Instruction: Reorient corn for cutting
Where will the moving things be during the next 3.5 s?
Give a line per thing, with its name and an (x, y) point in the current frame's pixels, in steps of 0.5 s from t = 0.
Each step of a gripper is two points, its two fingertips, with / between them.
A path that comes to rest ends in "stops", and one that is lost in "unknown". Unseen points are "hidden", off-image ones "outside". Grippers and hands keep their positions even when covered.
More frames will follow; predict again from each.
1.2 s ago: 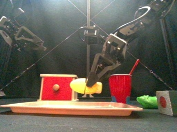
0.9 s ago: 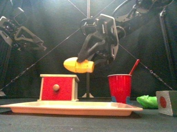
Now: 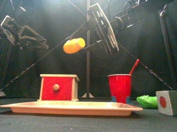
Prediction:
yellow toy corn: (74, 46) (80, 50) (80, 50) (83, 59) (81, 73) (79, 88) (75, 96) (73, 98)
left gripper: (46, 41)/(48, 48) (45, 44)/(46, 52) (43, 45)/(45, 53) (42, 48)/(44, 55) (42, 48)/(43, 56) stops
right gripper: (69, 39)/(78, 52) (75, 44)/(83, 56) (73, 45)/(84, 56) (74, 56)/(90, 64) (72, 70)/(89, 79) (69, 86)/(88, 95) (66, 91)/(88, 102) (64, 88)/(87, 101)

